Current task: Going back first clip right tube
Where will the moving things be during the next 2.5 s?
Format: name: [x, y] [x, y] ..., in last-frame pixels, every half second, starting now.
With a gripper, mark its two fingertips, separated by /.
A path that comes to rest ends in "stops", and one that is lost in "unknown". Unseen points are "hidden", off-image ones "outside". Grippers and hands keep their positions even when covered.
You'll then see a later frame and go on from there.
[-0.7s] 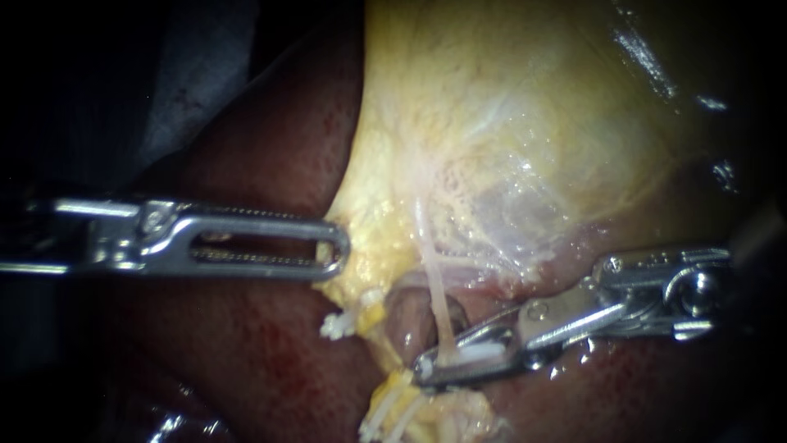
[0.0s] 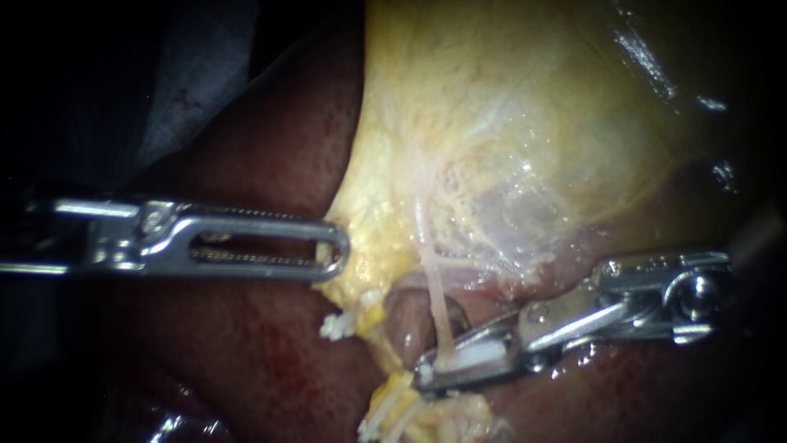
yellow-green gallbladder with tubes: [523, 139] [523, 138] [523, 138] [523, 138] [528, 136] [543, 136]
left gripper: [349, 251]/[341, 247] [348, 251]/[339, 247] [347, 251]/[338, 247] [346, 251]/[337, 247] [357, 243]/[349, 240] [411, 245]/[403, 243]
right gripper: [417, 367]/[421, 390] [440, 343]/[445, 385] [464, 320]/[470, 379] [560, 237]/[581, 303] [585, 214]/[605, 281] [585, 212]/[606, 279]

